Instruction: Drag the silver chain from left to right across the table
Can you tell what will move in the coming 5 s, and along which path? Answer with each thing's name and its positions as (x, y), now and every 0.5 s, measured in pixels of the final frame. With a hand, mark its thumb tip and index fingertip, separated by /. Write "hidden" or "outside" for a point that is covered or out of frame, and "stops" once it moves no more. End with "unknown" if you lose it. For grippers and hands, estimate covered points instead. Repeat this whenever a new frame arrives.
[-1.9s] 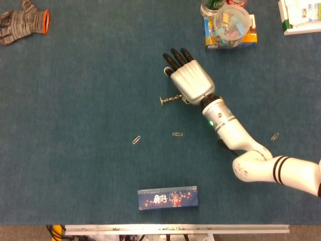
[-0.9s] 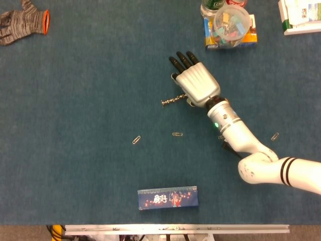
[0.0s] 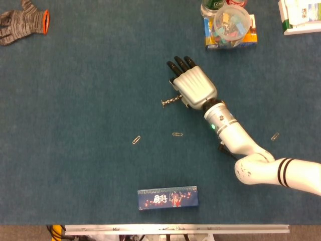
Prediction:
silver bead chain: (174, 99) (175, 99) (175, 99) (175, 99) (175, 99) (174, 100) (175, 100) (179, 101) (185, 112) (190, 125) (189, 127)
five-fingered robot hand: (182, 96)/(179, 92) (183, 96)/(180, 92) (183, 96)/(181, 93) (183, 96)/(180, 93) (182, 96)/(180, 93) (182, 96)/(179, 93) (182, 96)/(179, 92) (185, 99)/(182, 95) (193, 109)/(190, 105) (198, 121)/(195, 117) (196, 123)/(193, 119)

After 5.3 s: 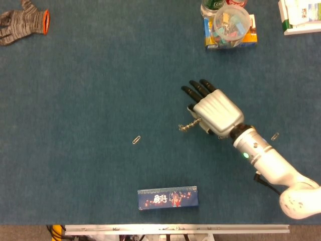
silver bead chain: (192, 124) (219, 126) (234, 132) (240, 133) (241, 133) (242, 132) (254, 131) (275, 131) (287, 132) (288, 136) (285, 135)
metal paper clip: (182, 128) (208, 130) (222, 134) (228, 136) (229, 135) (230, 135) (242, 133) (261, 133) (274, 133) (275, 136) (272, 135)
metal paper clip: (223, 137) (223, 137) (223, 137) (223, 137) (223, 137) (227, 137) (242, 134) (262, 134) (274, 134) (275, 137) (272, 136)
five-fingered robot hand: (200, 121)/(197, 117) (227, 124)/(223, 119) (243, 130)/(240, 126) (247, 132)/(244, 127) (248, 131)/(245, 127) (249, 131)/(246, 126) (262, 131)/(260, 126) (283, 132)/(281, 126) (296, 132)/(294, 127) (296, 136)/(294, 131) (293, 135)/(292, 130)

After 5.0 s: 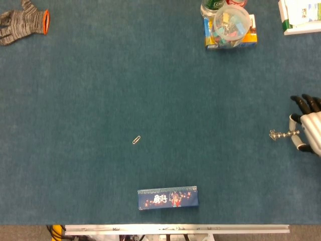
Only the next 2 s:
silver bead chain: (285, 135) (276, 108) (250, 105) stops
metal paper clip: (272, 135) (262, 107) (258, 116) stops
metal paper clip: (272, 136) (262, 108) (258, 117) stops
metal paper clip: (273, 135) (262, 108) (292, 136) stops
five-fingered robot hand: (293, 135)/(292, 130) (285, 109)/(284, 103) (274, 98)/(268, 57) outside outside

